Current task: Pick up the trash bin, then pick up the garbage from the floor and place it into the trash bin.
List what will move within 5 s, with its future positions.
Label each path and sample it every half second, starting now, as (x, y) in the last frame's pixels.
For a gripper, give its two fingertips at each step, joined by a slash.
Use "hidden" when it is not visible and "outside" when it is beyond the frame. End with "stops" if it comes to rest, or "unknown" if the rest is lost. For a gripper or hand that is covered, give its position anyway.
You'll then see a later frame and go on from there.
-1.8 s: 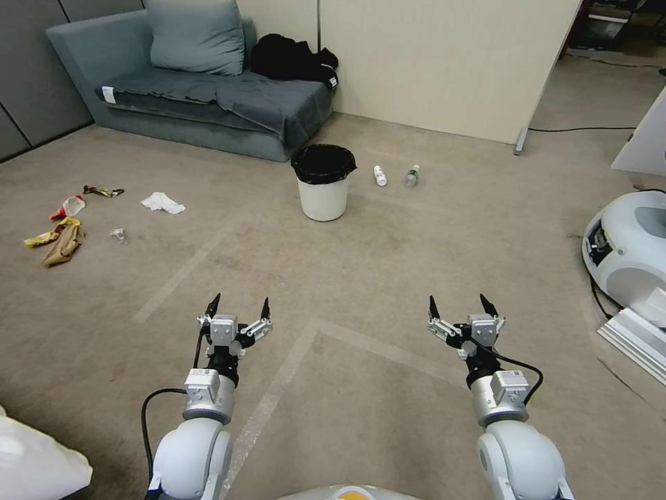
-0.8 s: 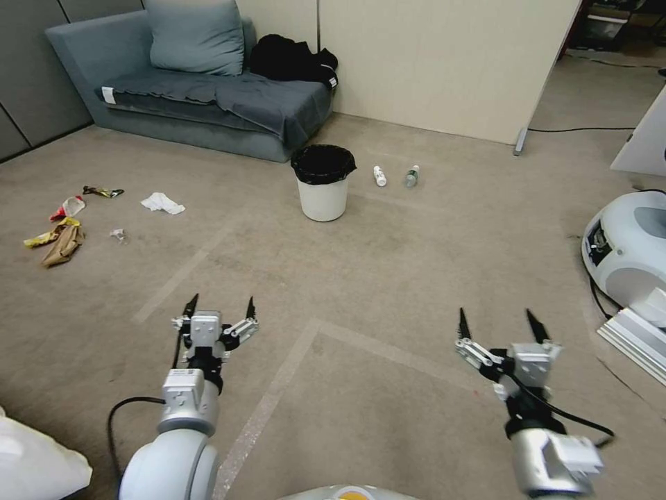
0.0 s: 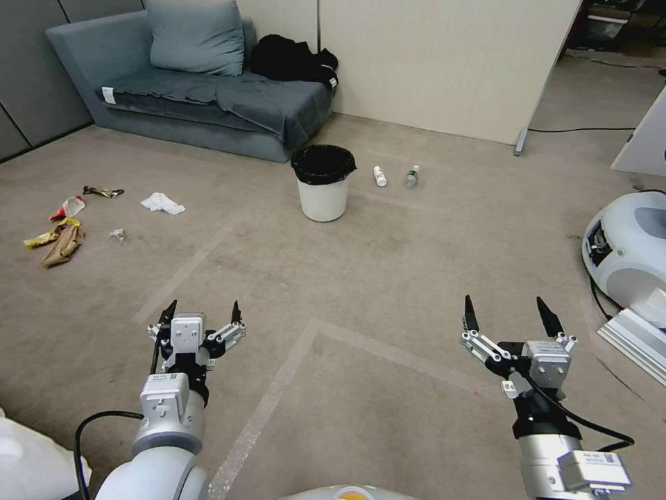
white trash bin with black liner: (324, 181) (321, 193) (318, 212) (317, 232) (316, 254) (314, 284) (312, 319) (310, 353) (310, 365) stops
clear water bottle with green label: (412, 177) (413, 186) (418, 203) (422, 218) (428, 235) (436, 258) (444, 283) (452, 307) (455, 315) stops
small white plastic bottle: (380, 176) (380, 185) (382, 201) (385, 217) (389, 234) (393, 256) (398, 281) (403, 305) (404, 313) stops
robot's left gripper: (175, 303)/(235, 302) (176, 303)/(236, 302) (176, 303)/(236, 302) (178, 305)/(238, 304) (187, 304)/(246, 305) (191, 305)/(249, 307) (191, 304)/(250, 307) (192, 303)/(251, 305) (203, 307)/(260, 310) (220, 335)/(273, 338) (223, 348)/(272, 348)

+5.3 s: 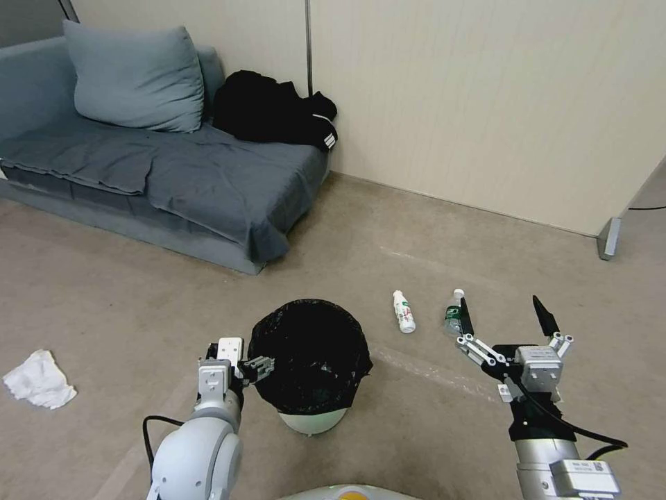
white trash bin with black liner: (310, 365) (310, 365) (310, 365) (307, 365) (302, 355) (297, 343) (293, 337) (290, 350) (297, 351) stops
clear water bottle with green label: (455, 315) (455, 315) (455, 315) (455, 315) (455, 315) (455, 315) (455, 315) (455, 315) (456, 320) (462, 339) (464, 345)
small white plastic bottle: (404, 312) (404, 312) (404, 312) (404, 312) (404, 312) (404, 312) (404, 312) (404, 313) (405, 318) (408, 336) (409, 342)
robot's left gripper: (219, 349)/(266, 347) (232, 354)/(277, 349) (237, 355)/(269, 349) (246, 354)/(256, 352) (250, 356)/(255, 355) (244, 339)/(246, 339) (233, 318)/(234, 318) (228, 328)/(229, 328) (235, 330)/(236, 330) stops
robot's right gripper: (533, 299)/(463, 301) (531, 299)/(461, 301) (527, 300)/(459, 303) (526, 299)/(457, 302) (531, 291)/(459, 295) (528, 287)/(455, 290) (515, 284)/(443, 290) (518, 283)/(446, 289) (512, 283)/(442, 290) (515, 283)/(445, 290) (532, 277)/(462, 279)

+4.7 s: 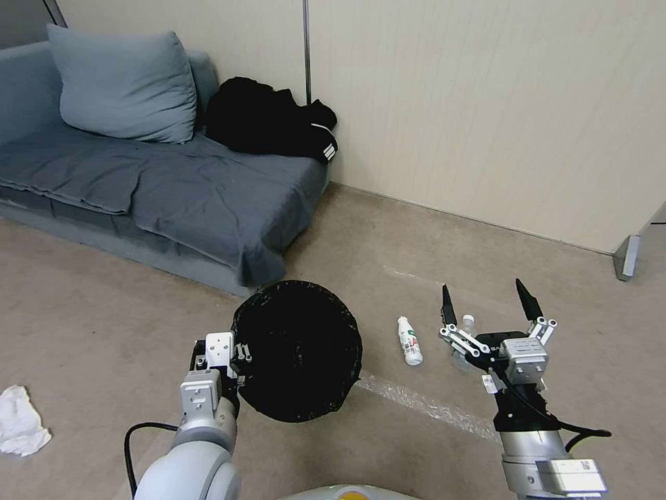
white trash bin with black liner: (297, 351) (295, 351) (293, 355) (292, 359) (291, 362) (291, 366) (291, 365) (296, 365) (300, 365) (307, 367) (318, 371)
clear water bottle with green label: (464, 345) (464, 345) (464, 345) (464, 345) (464, 345) (464, 344) (470, 340) (424, 338) (377, 336) (343, 339) (327, 348)
robot's left gripper: (237, 329)/(238, 329) (234, 329)/(236, 329) (234, 330)/(235, 330) (235, 335)/(236, 335) (232, 340)/(233, 340) (233, 343)/(234, 343) (232, 342)/(233, 342) (236, 343)/(237, 343) (243, 343)/(244, 343) (250, 343)/(251, 343) (264, 346)/(265, 346)
robot's right gripper: (516, 282)/(446, 288) (533, 285)/(469, 283) (509, 304)/(459, 302) (489, 336)/(449, 333) (489, 335)/(451, 332) (480, 346)/(451, 343) (477, 351)/(464, 349) (475, 318)/(465, 317) (388, 284)/(379, 292) (345, 361)/(338, 374) (326, 359)/(319, 371)

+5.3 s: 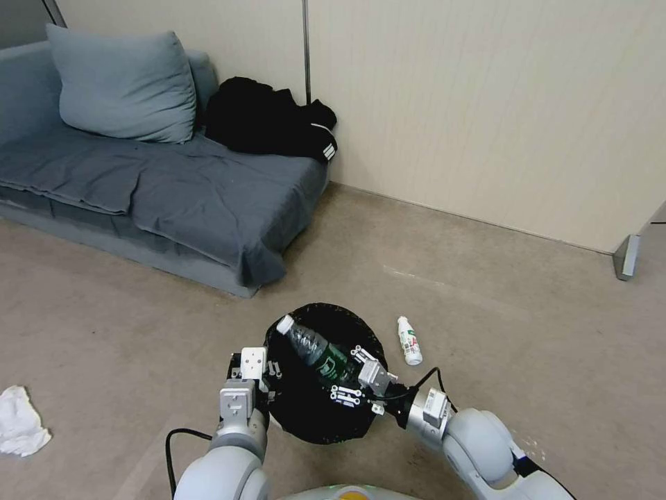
white trash bin with black liner: (325, 373) (316, 367) (308, 362) (302, 363) (302, 365) (303, 366) (303, 369) (303, 373) (304, 375) stops
clear water bottle with green label: (318, 353) (301, 367) (285, 370) (281, 371) (283, 372) (285, 373) (286, 376) (285, 379) (286, 381) (286, 383) (291, 381)
small white plastic bottle: (409, 342) (409, 342) (409, 342) (409, 342) (409, 342) (409, 342) (409, 342) (409, 342) (415, 340) (410, 309) (346, 294)
robot's left gripper: (268, 348)/(268, 348) (260, 342)/(261, 342) (250, 340)/(251, 340) (244, 339)/(245, 339) (244, 341)/(245, 340) (245, 345)/(246, 344) (245, 348)/(246, 348) (245, 351)/(246, 351) (246, 353)/(247, 353) (247, 353)/(248, 353) (252, 352)/(252, 352)
robot's right gripper: (328, 346)/(312, 373) (348, 334)/(321, 381) (398, 269)/(351, 306) (444, 294)/(394, 308) (438, 303)/(397, 309) (422, 311)/(388, 314) (426, 323)/(394, 328) (430, 337)/(401, 342) (422, 342)/(409, 345) (409, 311)/(403, 313) (340, 284)/(333, 290)

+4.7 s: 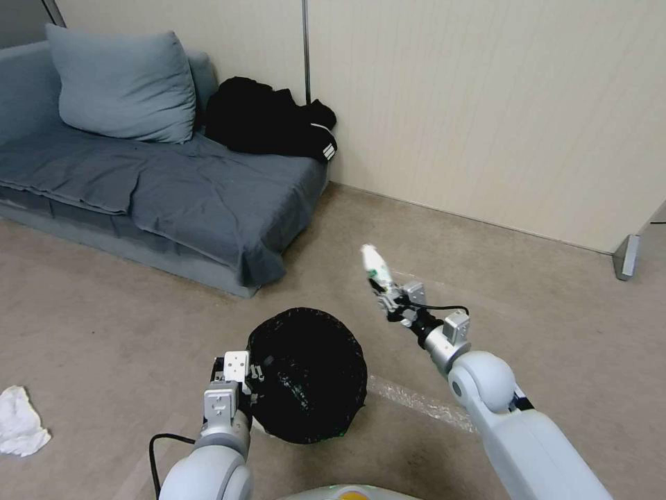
clear water bottle with green label: (289, 382) (292, 380) (293, 377) (293, 374) (295, 370) (290, 367) (287, 365) stops
small white plastic bottle: (379, 274) (324, 307) (319, 359) (308, 393) (297, 399) (293, 395) (289, 392) (289, 393) stops
robot's left gripper: (250, 353)/(251, 353) (253, 351)/(253, 351) (255, 348)/(255, 348) (254, 347)/(255, 347) (254, 344)/(255, 344) (251, 343)/(252, 343) (244, 339)/(244, 339) (242, 338)/(242, 338) (243, 341)/(244, 341) stops
robot's right gripper: (381, 280)/(375, 283) (326, 308)/(319, 316) (321, 365)/(317, 373) (331, 355)/(313, 387) (344, 326)/(313, 374) (412, 275)/(359, 298) (437, 285)/(384, 299) (445, 286)/(393, 299) (450, 280)/(398, 293) (452, 276)/(398, 287) (449, 275)/(395, 286)

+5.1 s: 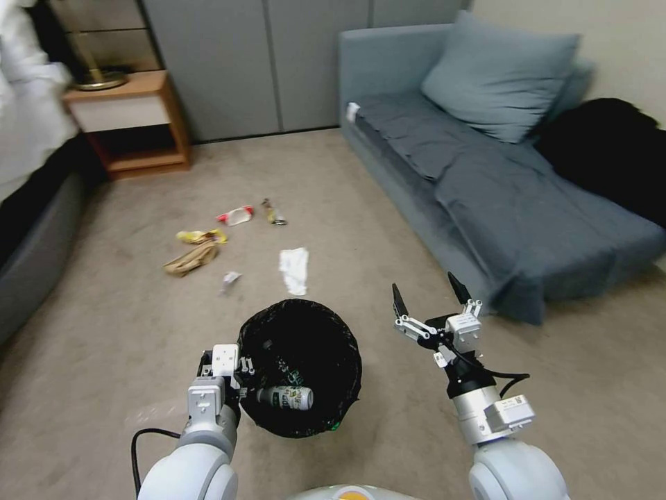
robot's right gripper: (448, 275)/(395, 287) (445, 277)/(392, 289) (445, 277)/(393, 289) (447, 277)/(394, 289) (445, 279)/(393, 291) (444, 276)/(391, 290) (442, 268)/(390, 282) (419, 290)/(378, 306) (404, 320)/(371, 339) (391, 326)/(361, 344) (383, 329)/(354, 346)

